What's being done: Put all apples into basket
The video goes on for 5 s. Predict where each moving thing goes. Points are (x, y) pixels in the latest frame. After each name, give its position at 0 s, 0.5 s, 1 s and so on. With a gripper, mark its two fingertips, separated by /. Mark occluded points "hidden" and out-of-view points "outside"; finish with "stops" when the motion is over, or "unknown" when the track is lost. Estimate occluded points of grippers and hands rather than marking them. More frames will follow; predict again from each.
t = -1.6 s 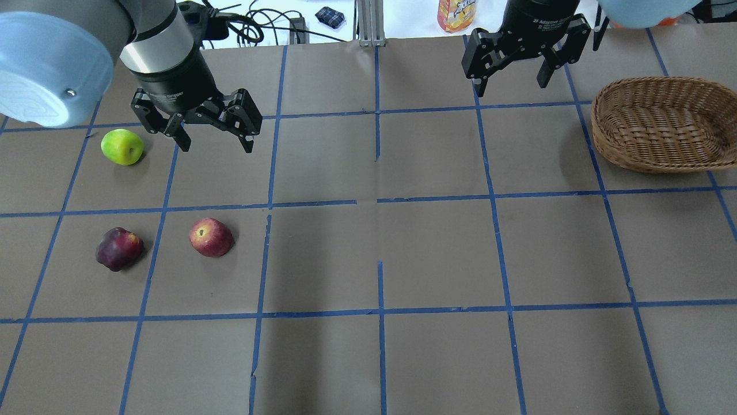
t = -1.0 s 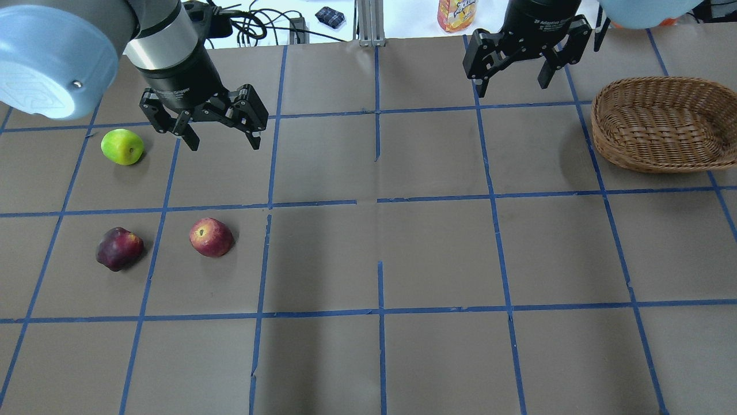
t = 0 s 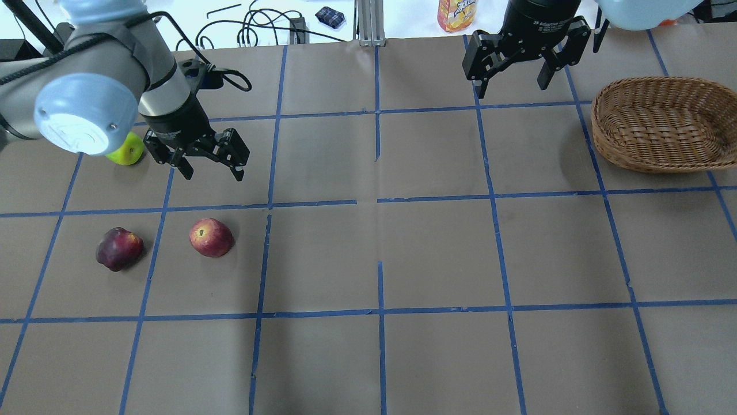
red apple: (211, 237) (209, 237) (207, 237) (227, 229) (313, 200) (388, 206) stops
robot's left gripper: (193, 176)/(240, 178) (180, 220)/(221, 220) (184, 240)/(223, 238) (196, 227)/(227, 225) (294, 197)/(328, 190) (373, 210)/(406, 201) (361, 193)/(404, 184) (231, 168)/(270, 166) (131, 190)/(163, 200) (88, 216)/(117, 229) (93, 224)/(121, 239)
robot's right gripper: (481, 95)/(538, 87) (479, 95)/(536, 87) (477, 93)/(534, 85) (479, 92)/(536, 84) (477, 91)/(534, 83) (477, 92)/(534, 84) (477, 93)/(534, 85) (475, 102)/(531, 93) (422, 147)/(470, 136) (381, 194)/(423, 187) (373, 211)/(414, 206)

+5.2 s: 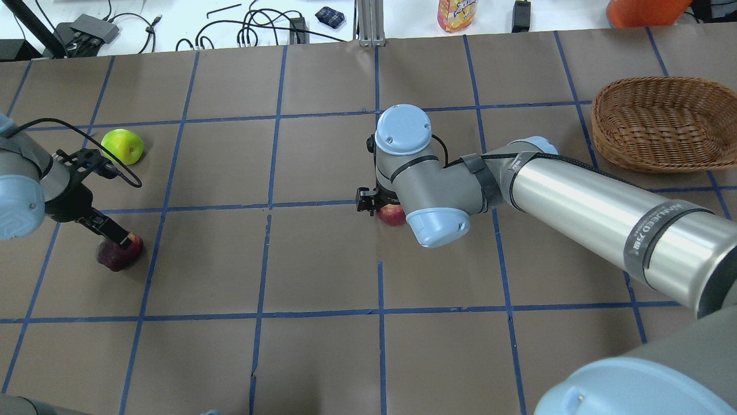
red apple: (394, 207) (397, 192) (457, 161) (567, 127) (645, 114) (663, 116) (681, 118) hidden hidden hidden (686, 119)
dark purple-red apple: (120, 249) (122, 252) (122, 249) (169, 219) (248, 191) (310, 199) (372, 206) (392, 208) (393, 208) stops
robot's left gripper: (99, 229)/(128, 245) (107, 238)/(136, 254) (110, 241)/(136, 255) (135, 219)/(163, 231) (269, 175)/(301, 182) (358, 197)/(391, 200) (376, 199)/(415, 202) (315, 160)/(358, 163) (164, 133)/(203, 142) (100, 134)/(134, 145) (100, 127)/(130, 140)
robot's right gripper: (373, 212)/(413, 208) (378, 208)/(411, 204) (426, 161)/(462, 157) (552, 137)/(585, 128) (653, 111)/(681, 97) (688, 112)/(716, 99) (686, 105)/(717, 90) (625, 93)/(657, 78) (484, 106)/(527, 100) (390, 165)/(435, 169) (379, 200)/(419, 209)

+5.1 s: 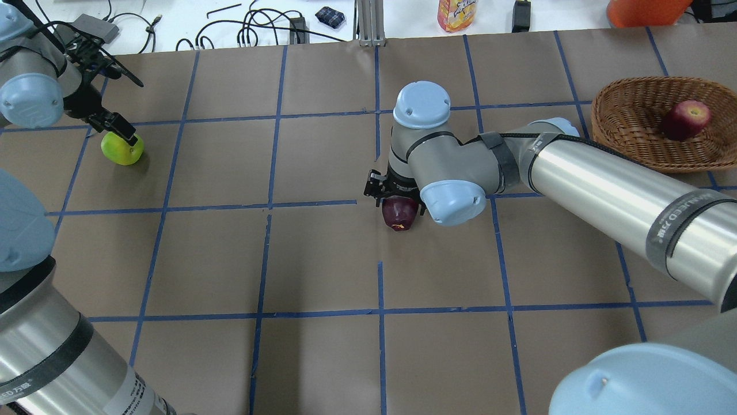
dark purple-red apple: (400, 209) (402, 203) (471, 150) (627, 118) (648, 105) (632, 106) (632, 106) (632, 106) hidden hidden (632, 106)
green apple: (122, 146) (122, 146) (128, 139) (223, 132) (358, 174) (411, 207) stops
robot's left gripper: (102, 129)/(132, 141) (112, 135)/(139, 146) (118, 127)/(140, 135) (213, 123)/(242, 123) (359, 170)/(391, 167) (393, 204)/(425, 199) (370, 167)/(413, 161) (263, 113)/(313, 113) (192, 124)/(247, 129) (191, 123)/(245, 125) (186, 123)/(240, 126)
robot's right gripper: (380, 203)/(420, 211) (385, 202)/(417, 206) (448, 145)/(484, 148) (602, 118)/(639, 115) (647, 114)/(682, 99) (640, 102)/(674, 90) (550, 98)/(590, 92) (451, 147)/(496, 144) (411, 174)/(456, 172) (403, 197)/(446, 194) (393, 210)/(434, 208)

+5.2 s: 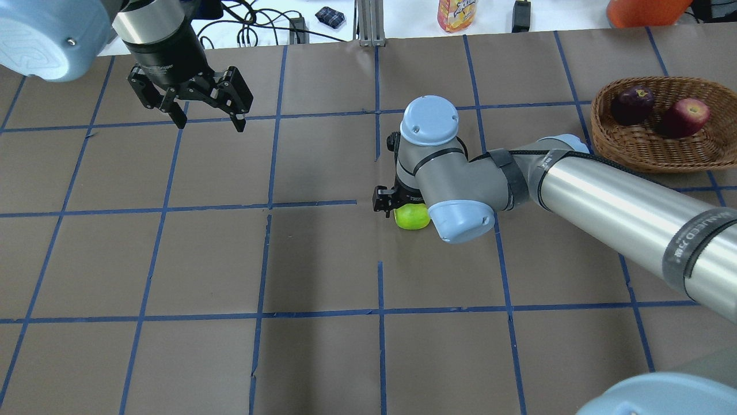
green apple: (412, 210) (420, 192) (515, 143) (613, 108) (677, 104) (687, 112) (669, 124) (653, 134) stops
robot's left gripper: (187, 125)/(241, 128) (187, 125)/(241, 127) (190, 123)/(245, 124) (192, 118)/(248, 116) (183, 112)/(240, 110) (175, 100)/(234, 97) stops
robot's right gripper: (389, 214)/(429, 211) (399, 199)/(431, 197) (485, 140)/(518, 135) (596, 112)/(626, 102) (671, 110)/(698, 99) (679, 114)/(708, 102) (672, 111)/(706, 96) (653, 82)/(691, 69) (562, 66)/(618, 62) (487, 115)/(551, 109) (486, 101)/(549, 97)

